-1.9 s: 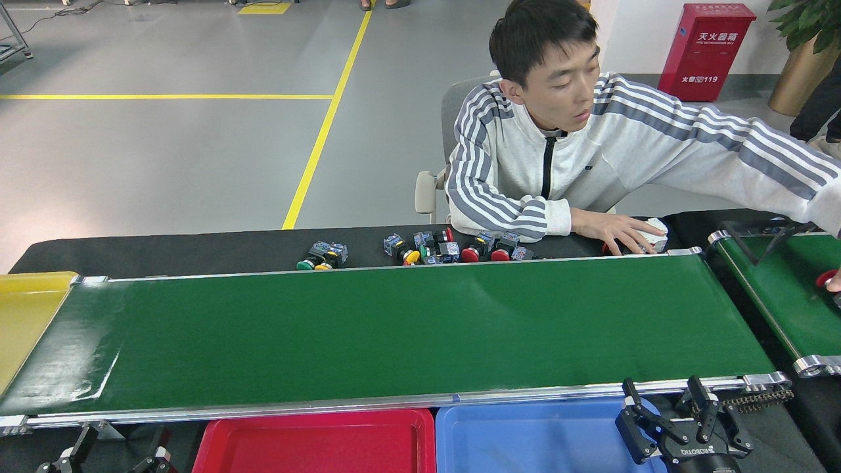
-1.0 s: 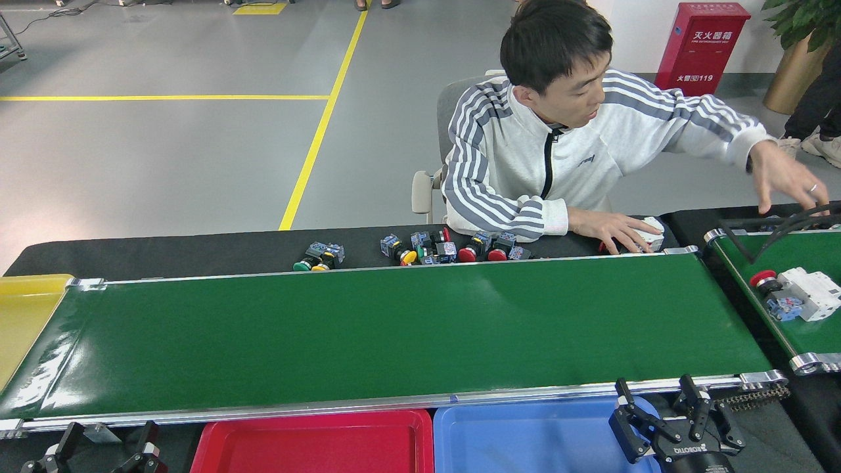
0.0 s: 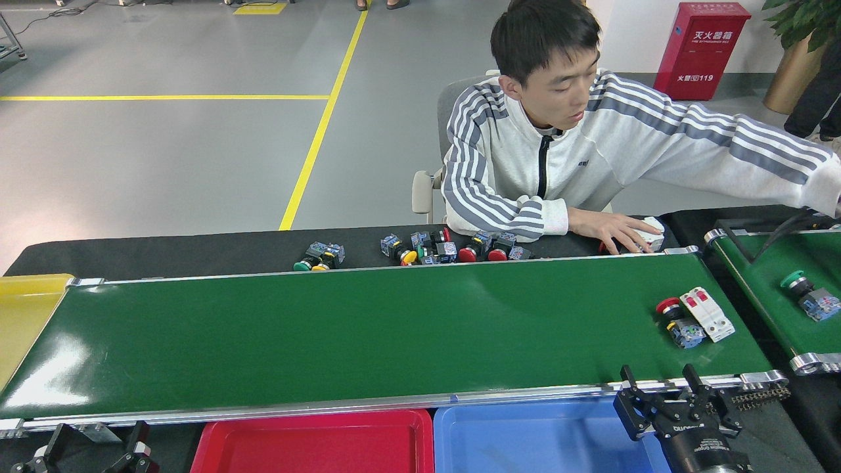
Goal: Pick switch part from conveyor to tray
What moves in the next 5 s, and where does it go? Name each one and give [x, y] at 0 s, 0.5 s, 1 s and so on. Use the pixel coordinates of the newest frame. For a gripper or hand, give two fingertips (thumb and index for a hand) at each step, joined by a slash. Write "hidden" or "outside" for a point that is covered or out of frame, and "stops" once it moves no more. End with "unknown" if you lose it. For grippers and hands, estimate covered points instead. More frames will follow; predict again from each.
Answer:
red push-button switch: [679, 323] [652, 324] [619, 320] [578, 320] [472, 339] [375, 420] hidden hidden hidden hidden hidden
white circuit breaker: [707, 314] [680, 316] [643, 307] [613, 299] [582, 305] [552, 308] [519, 310] [490, 311] [468, 313] [446, 315] [423, 316]
green push-button switch: [811, 296] [775, 299] [723, 314] [682, 323] [657, 324] [628, 325] [595, 325] [567, 326] [544, 329] [522, 331] [498, 332]
green push-button switch: hidden [839, 297] [818, 301] [790, 307] [734, 326] [693, 334] [659, 333] [630, 334] [608, 337] [585, 341] [560, 344]
green push-button switch: hidden hidden hidden [808, 289] [760, 296] [714, 309] [673, 316] [645, 317] [624, 320] [602, 324] [578, 327]
red push-button switch: [502, 247] [502, 247] [504, 247] [523, 250] [526, 243] [699, 244] [797, 274] [757, 300] [704, 308] [669, 313] [646, 317]
red push-button switch: [615, 244] [587, 242] [565, 238] [553, 237] [552, 241] [703, 242] [802, 251] [781, 264] [766, 272] [743, 288] [707, 298]
red push-button switch: [520, 254] [523, 255] [529, 247] [542, 242] [542, 241] [712, 246] [835, 247] [822, 246] [799, 250] [785, 260] [780, 271]
green push-button switch: [423, 244] [423, 244] [424, 244] [424, 244] [421, 244] [418, 244] [412, 245] [409, 246] [412, 245] [415, 244] [565, 201]
red switch with yellow band: [476, 247] [476, 247] [476, 247] [475, 247] [473, 247] [469, 246] [463, 246] [461, 246] [464, 246] [466, 246] [587, 192]
red push-button switch: [445, 244] [445, 244] [446, 245] [446, 246] [444, 246] [441, 246] [434, 246] [432, 246] [435, 246] [439, 245] [587, 196]
hand on the left: [629, 219]/[662, 233] [593, 221]/[611, 244] [546, 222]/[559, 242] [532, 220]/[538, 239] [520, 205]/[517, 231] [514, 200]/[514, 227] [510, 203]/[515, 226] [509, 205]/[517, 225] [466, 208]/[481, 219] [426, 219]/[419, 235] [423, 223]/[403, 245]
hand on the right: outside [610, 200]/[622, 215] [570, 215]/[575, 230] [542, 223]/[547, 242] [536, 226]/[542, 248] [700, 235]/[710, 266] [825, 230]/[835, 264] [819, 233]/[835, 262] [658, 210]/[676, 227] [482, 214]/[482, 230] [573, 188]/[578, 209]
robot's right gripper: [687, 370]/[628, 370] [684, 352]/[628, 352] [655, 331]/[612, 332] [606, 330]/[602, 331] [516, 328]/[514, 329] [381, 389]/[351, 437] [535, 380]/[487, 402] [597, 348]/[540, 358] [516, 321]/[467, 339] [477, 307]/[430, 325] [417, 319]/[412, 322]

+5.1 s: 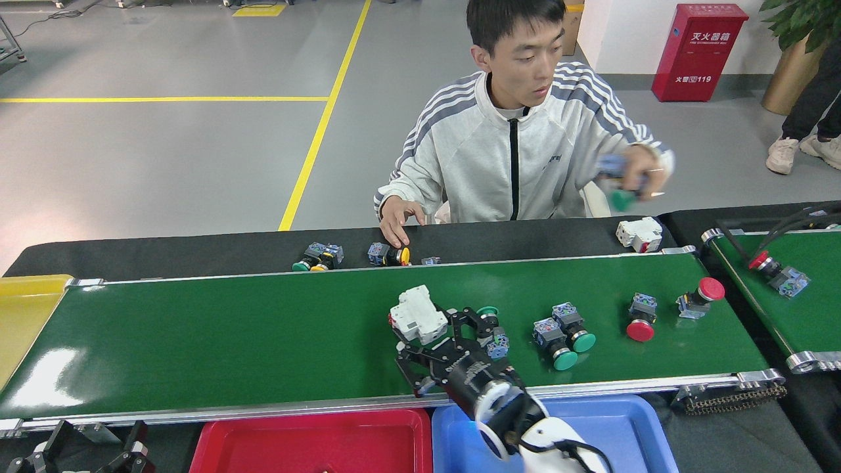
white circuit breaker: [418, 317] [510, 439] [587, 447] hidden hidden [594, 464] [598, 465] [596, 465] [593, 465] stops
green push-button switch: [493, 332] [458, 335] [428, 336] [401, 339] [372, 340] [341, 342] [309, 451] [281, 455] [279, 457] stops
green push-button switch: [555, 344] [521, 346] [491, 347] [462, 348] [433, 351] [407, 352] [385, 353] [354, 356] [324, 359] [282, 365] [257, 367]
green push-button switch: [573, 327] [541, 328] [511, 330] [484, 331] [455, 332] [429, 334] [409, 335] [379, 338] [350, 340] [310, 346] [284, 347]
red push-button switch: [641, 318] [609, 318] [580, 318] [553, 319] [525, 321] [500, 323] [483, 326] [471, 337] [346, 452] [331, 453] [333, 453]
red push-button switch: [699, 298] [662, 298] [633, 298] [607, 298] [580, 299] [555, 301] [537, 304] [508, 305] [480, 307] [440, 309] [416, 311]
red push-button switch: [779, 273] [759, 278] [674, 276] [647, 276] [622, 277] [600, 280] [584, 284] [558, 285] [531, 286] [494, 286] [472, 289]
green push-button switch: [618, 187] [822, 286] [804, 297] [769, 298] [692, 317] [667, 322] [649, 326] [621, 328] [593, 330] [554, 328] [530, 331]
red switch with yellow band: [629, 173] hidden hidden [830, 300] [797, 302] [732, 325] [701, 338] [673, 340] [645, 340] [604, 339] [580, 340]
red push-button switch: [639, 179] hidden hidden [786, 252] [768, 261] [762, 274] [724, 310] [702, 314] [676, 314] [637, 311] [613, 314]
yellow push-button switch: [389, 255] [384, 256] [381, 256] [381, 256] [384, 257] [422, 258] [669, 194] [799, 286] [764, 286] [683, 307] [660, 310]
red push-button switch: [430, 263] [426, 263] [422, 263] [422, 263] [422, 263] [433, 259] [684, 190] [817, 274] [816, 298] [782, 305] [705, 323]
white circuit breaker: [639, 234] [634, 233] [630, 231] [628, 231] [623, 231] [622, 231] [811, 200] [807, 250] [780, 259] [750, 264] [735, 272]
green push-button switch: [307, 258] [304, 259] [300, 260] [300, 260] [300, 260] [303, 259] [312, 256] [310, 256] [308, 257] [332, 254] [820, 144]
yellow push-button switch: [326, 260] [322, 260] [318, 261] [318, 261] [318, 261] [322, 260] [331, 259] [328, 259] [326, 260] [344, 253] [589, 166]
green push-button switch: [321, 260] [317, 260] [313, 261] [313, 261] [318, 261] [322, 260] [328, 259] [326, 259] [323, 260] [336, 252] [587, 176]
hand on the left: [424, 222]/[406, 244] [419, 220]/[406, 244] [415, 219]/[407, 244] [415, 219]/[407, 244] [426, 246]/[390, 264] [454, 256]/[415, 260] [682, 177]/[689, 196] [816, 228]/[826, 259] [419, 211]/[366, 214] [357, 256]/[324, 251] [601, 165]/[586, 186]
hand on the right: [623, 173]/[633, 194] [806, 244]/[829, 256] outside [788, 163]/[817, 180] [626, 223]/[622, 237] [616, 225]/[611, 240] [802, 176]/[832, 185] [816, 183]/[832, 177] [599, 162]/[593, 172] [773, 206]/[807, 196] [803, 148]/[831, 134]
robot's left gripper: [71, 424]/[141, 425] [74, 425]/[144, 427] [230, 383]/[285, 399] [335, 355]/[390, 377] [344, 347]/[394, 366] [346, 337]/[346, 337] [295, 439]/outside [122, 443]/[185, 441] [86, 450]/[153, 443] [197, 399]/[255, 405] [212, 380]/[268, 387]
robot's right gripper: [422, 316]/[416, 320] [512, 431]/[493, 462] [610, 428]/[574, 472] [616, 389]/[564, 404] [585, 356]/[530, 364] [521, 331]/[469, 338] [488, 319]/[478, 320] [469, 332]/[469, 332] [383, 406]/[337, 457] [563, 392]/[505, 401] [574, 362]/[516, 359]

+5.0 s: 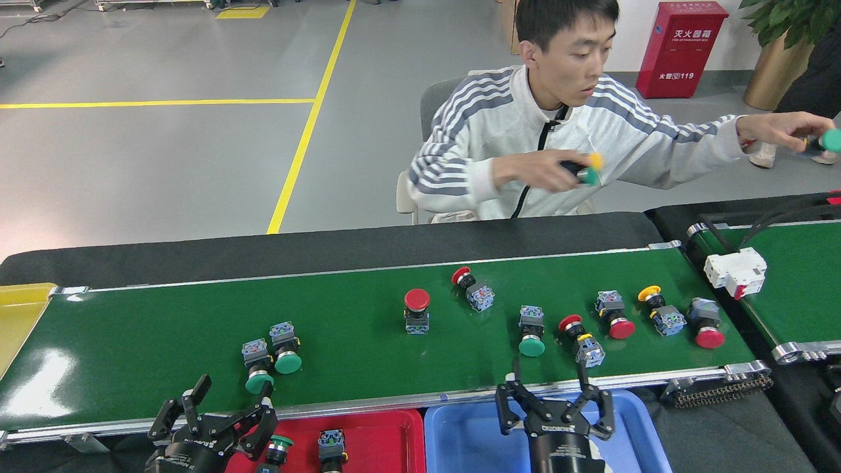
green push-button switch: [258, 367] [234, 367] [213, 359] [206, 357] [235, 410] [243, 456] [226, 453] [224, 453] stops
green push-button switch: [285, 347] [261, 348] [240, 346] [234, 346] [274, 411] [308, 471] [304, 472] [302, 472] [301, 472] [297, 472] hidden
red push-button switch: [417, 311] [393, 313] [365, 314] [338, 317] [309, 320] [283, 322] [257, 323] [228, 324] [197, 328] [180, 336] [219, 462]
red push-button switch: [473, 289] [452, 290] [426, 292] [401, 293] [375, 296] [352, 298] [327, 299] [300, 300] [271, 303] [243, 306] [218, 309]
green push-button switch: [531, 331] [508, 332] [480, 336] [398, 409] [377, 451] [396, 455] stops
red switch with yellow band: [581, 340] [557, 343] [530, 346] [503, 347] [475, 350] [449, 354] [419, 350] [385, 346] [354, 348] [326, 351] [298, 355]
red push-button switch: [614, 314] [594, 316] [567, 319] [540, 321] [513, 323] [489, 326] [463, 328] [440, 326] [403, 331] [329, 444] [323, 443]
yellow push-button switch: [661, 310] [640, 314] [613, 317] [588, 318] [562, 320] [538, 323] [514, 324] [488, 317] [458, 313] [431, 315] [406, 318]
red push-button switch: [706, 323] [682, 327] [655, 330] [629, 331] [603, 333] [580, 337] [553, 340] [523, 340] [492, 341] [463, 343] [438, 347]
white circuit breaker: [736, 272] [711, 284] [687, 292] [662, 293] [639, 296] [618, 298] [594, 300] [566, 301] [538, 301] [511, 302] [489, 306]
green push-button switch: [821, 141] [786, 252] [761, 260] [725, 312] [694, 340] [672, 345] [647, 347] [616, 347] [585, 348] [557, 349] [532, 354]
yellow push-button switch: [582, 163] [809, 248] [817, 289] [778, 292] [716, 294] [665, 297] [638, 300] [610, 300] [580, 300] [553, 301] [531, 305]
green push-button switch: [580, 173] [803, 261] [797, 308] [751, 284] [715, 282] [693, 293] [669, 296] [641, 295] [612, 294] [585, 296] [563, 299]
hand on the left: [594, 163]/[578, 183] [806, 233]/[824, 274] [706, 139]/[719, 160] [547, 186]/[553, 199] [463, 212]/[466, 221] [438, 203]/[441, 215] [404, 189]/[405, 204] [374, 182]/[376, 196] [336, 191]/[341, 206] [302, 216]/[300, 231] [271, 228]/[267, 238]
hand on the right: [803, 146]/[830, 131] [817, 207]/[833, 211] [716, 146]/[738, 157] [584, 185]/[588, 195] [529, 211]/[532, 226] [541, 218]/[552, 236] [539, 217]/[553, 236] [530, 215]/[546, 232] [441, 200]/[438, 213] [386, 216]/[386, 227] [367, 218]/[366, 230]
robot's left gripper: [212, 380]/[268, 387] [214, 368]/[269, 372] [207, 352]/[260, 350] [209, 341]/[216, 340] [238, 436]/[287, 466] [142, 452]/[200, 464] [100, 431]/[163, 438] [204, 346]/[254, 363] [174, 329]/[225, 334] [189, 329]/[190, 329] [196, 430]/[246, 465]
robot's right gripper: [578, 363]/[520, 360] [532, 347]/[481, 347] [482, 342]/[481, 342] [378, 404]/[326, 448] [481, 413]/[423, 437] [572, 386]/[512, 388] [496, 342]/[441, 349] [456, 320]/[447, 322] [410, 330]/[409, 330] [377, 416]/[328, 467] [573, 411]/[511, 414]

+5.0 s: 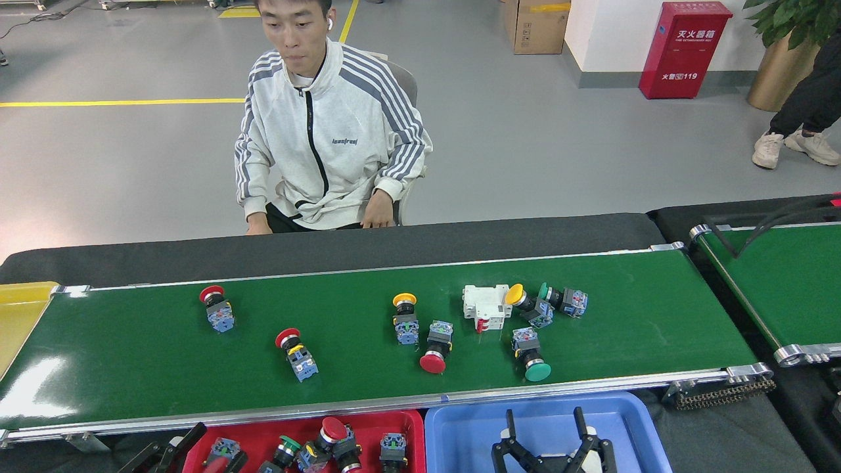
white circuit breaker: [589, 462] [592, 465] [589, 464] [585, 462] [583, 461] [584, 461] [588, 463] [601, 469] hidden hidden [607, 471]
green push-button switch: [280, 459] [282, 456] [281, 456] [275, 458] [270, 458] [272, 457] [275, 455] [289, 449] [309, 444] [320, 441] [302, 448]
green push-button switch: [221, 459] [231, 464] [230, 464] [225, 466] [223, 467] [224, 467] [230, 463] [244, 456] [257, 445] [264, 439] [247, 445]
green push-button switch: hidden hidden hidden hidden hidden hidden hidden [315, 472] [328, 470] [335, 469] hidden
red push-button switch: [346, 453] [348, 452] [347, 452] [343, 453] [341, 453] [341, 452] [346, 450] [361, 446] [378, 444] [385, 443] [369, 445]
red push-button switch: [217, 309] [194, 309] [166, 313] [133, 317] [108, 320] [99, 323] [125, 303] [198, 388] [277, 449] [286, 449] [268, 457]
green push-button switch: [393, 455] [395, 455] [394, 455] [390, 455] [388, 455] [389, 457] [393, 457] [408, 454] [424, 453] [430, 452] [416, 454]
red switch with yellow band: [297, 355] [272, 355] [240, 357] [204, 363] [175, 367] [151, 372] [133, 380] [132, 367] [136, 349] [120, 341] [66, 357]
red push-button switch: [323, 443] [326, 442] [325, 441] [316, 441] [309, 442] [309, 443] [312, 442] [327, 435] [344, 433] [350, 434] [335, 436]
yellow push-button switch: [405, 318] [382, 320] [352, 323] [320, 326] [291, 328] [267, 331] [245, 330] [239, 322] [241, 311] [225, 306] [176, 316]
red push-button switch: [436, 347] [411, 349] [381, 351] [347, 353] [317, 356] [292, 358] [267, 359] [259, 352] [259, 341] [240, 337] [192, 346]
white circuit breaker: [488, 306] [465, 309] [436, 309] [404, 311] [377, 314] [353, 316] [331, 318] [325, 313] [325, 306] [308, 303] [261, 310]
green push-button switch: [531, 355] [506, 357] [474, 359] [386, 399] [356, 429] [379, 432] [387, 431] [401, 429] [418, 427] [425, 426] [410, 426]
yellow push-button switch: [530, 305] [507, 307] [476, 309] [445, 311] [416, 312] [392, 315] [370, 316] [361, 314] [363, 310] [336, 308] [290, 313]
green push-button switch: [562, 300] [541, 302] [512, 303] [481, 304] [453, 306] [430, 308] [408, 309] [402, 309] [401, 306] [371, 323] [296, 411]
hand on the left: [269, 229]/[265, 238] [257, 230]/[253, 239] [255, 231]/[251, 240] [249, 233]/[245, 242] [246, 234]/[242, 243] [247, 234]/[243, 243] [253, 232]/[249, 241] [275, 225]/[272, 234] [302, 217]/[298, 226] [314, 215]/[310, 224] [292, 219]/[288, 228]
hand on the right: [367, 218]/[365, 230] [360, 219]/[359, 231] [357, 221]/[356, 233] [352, 221]/[351, 233] [350, 222]/[349, 234] [351, 222]/[349, 234] [356, 221]/[355, 233] [377, 218]/[376, 229] [402, 215]/[400, 227] [413, 214]/[411, 226] [392, 216]/[391, 228]
robot's left gripper: [197, 432]/[246, 467] [107, 430]/[172, 436] [98, 351]/[159, 349] [117, 320]/[172, 314] [83, 320]/[116, 313] [95, 319]/[112, 316] [112, 289]/[115, 289] [189, 391]/[220, 416] [236, 407]/[274, 450] [63, 403]/[127, 402] [7, 373]/[73, 366]
robot's right gripper: [577, 409]/[516, 411] [542, 372]/[485, 374] [475, 358]/[474, 358] [371, 406]/[319, 449] [402, 392]/[347, 429] [536, 370]/[475, 375] [475, 311]/[428, 331] [427, 292]/[385, 316] [427, 301]/[398, 318] [389, 311]/[389, 311] [306, 403]/[270, 461]

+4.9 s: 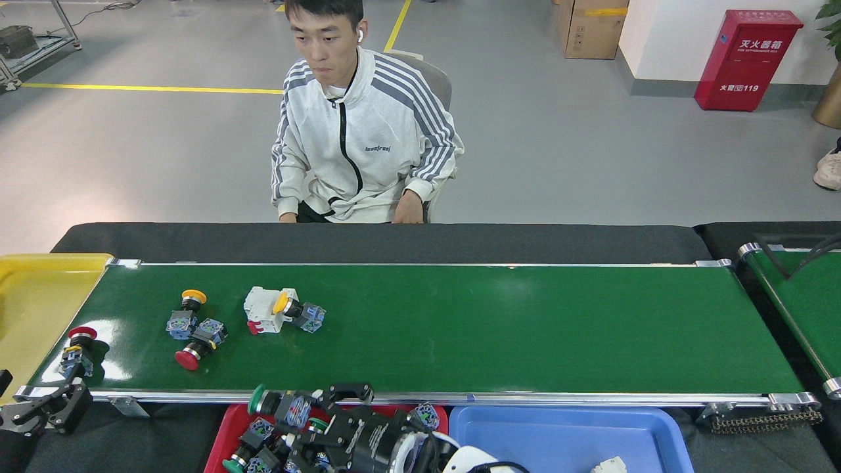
white circuit breaker: [610, 472] [597, 468] [594, 468] [597, 469] [597, 469] [597, 469] [595, 468] [593, 467] [587, 465] stops
green push-button switch: [304, 447] [295, 452] [292, 453] [294, 457] [294, 457] [294, 457] [293, 457] [291, 458] [285, 460] stops
green push-button switch: [250, 444] [236, 450] [233, 453] [234, 456] [234, 456] [234, 456] [232, 457] [230, 458] [222, 461] stops
red push-button switch: [372, 444] [359, 447] [355, 448] [356, 451] [356, 451] [356, 451] [355, 451] [352, 451] [345, 452] stops
red push-button switch: [269, 456] [263, 463] [262, 464] [265, 466] [265, 466] [265, 466] [264, 466] [261, 467] [255, 468] stops
green push-button switch: [419, 453] [404, 456] [401, 456] [403, 459] [403, 459] [403, 459] [402, 459] [400, 459] [394, 459] stops
red switch with yellow band: [76, 353] [21, 371] [41, 360] [195, 449] [231, 457] [244, 460] [243, 460] [240, 461] [234, 464] stops
red push-button switch: [338, 435] [323, 442] [321, 444] [322, 447] [322, 447] [322, 447] [320, 447] [318, 447] [313, 448] stops
yellow push-button switch: [185, 314] [138, 325] [105, 330] [112, 338] [81, 340] [53, 340] [25, 344] [7, 363] hidden hidden hidden
red push-button switch: [201, 344] [152, 355] [119, 360] [125, 365] [93, 367] [64, 369] [32, 372] [11, 374] hidden hidden hidden
white circuit breaker: [269, 309] [225, 317] [193, 322] [169, 322] [141, 324] [114, 325] [85, 327] [54, 331] [20, 338] hidden hidden
green push-button switch: [413, 426] [398, 429] [396, 431] [398, 435] [398, 435] [398, 435] [397, 435] [394, 435] [386, 435] stops
yellow push-button switch: [298, 311] [253, 319] [220, 322] [196, 325] [166, 326] [138, 327] [109, 329] [76, 334] [40, 340] [70, 319] [154, 334]
green push-button switch: [280, 406] [362, 432] hidden hidden hidden hidden hidden hidden hidden hidden hidden
hand on the left: [296, 218]/[292, 227] [276, 223]/[272, 232] [270, 225]/[266, 234] [269, 225]/[265, 234] [269, 225]/[265, 234] [269, 225]/[265, 234] [267, 225]/[263, 235] [263, 227]/[259, 236] [253, 230]/[250, 239] [251, 231]/[247, 240] [248, 231]/[240, 240]
hand on the right: [396, 215]/[394, 227] [377, 217]/[376, 229] [371, 217]/[369, 229] [371, 217]/[369, 229] [371, 217]/[369, 229] [371, 217]/[369, 229] [369, 217]/[368, 229] [365, 218]/[364, 230] [356, 219]/[355, 231] stops
robot's left gripper: [9, 374]/[77, 368] [22, 378]/[43, 373] [47, 364]/[50, 364] [193, 461]/outside [195, 453]/outside [65, 438]/[127, 446] [49, 373]/[112, 369] [47, 356]/[108, 348] [33, 344]/[87, 330] [75, 324]/[77, 323] [156, 358]/[159, 359]
robot's right gripper: [313, 388]/[278, 444] [387, 354]/[342, 395] [713, 411]/[647, 401] [766, 417]/[697, 408] [722, 403]/[659, 405] [711, 394]/[650, 397] [706, 391]/[646, 392] [694, 388]/[635, 388] [684, 393]/[626, 394] stops

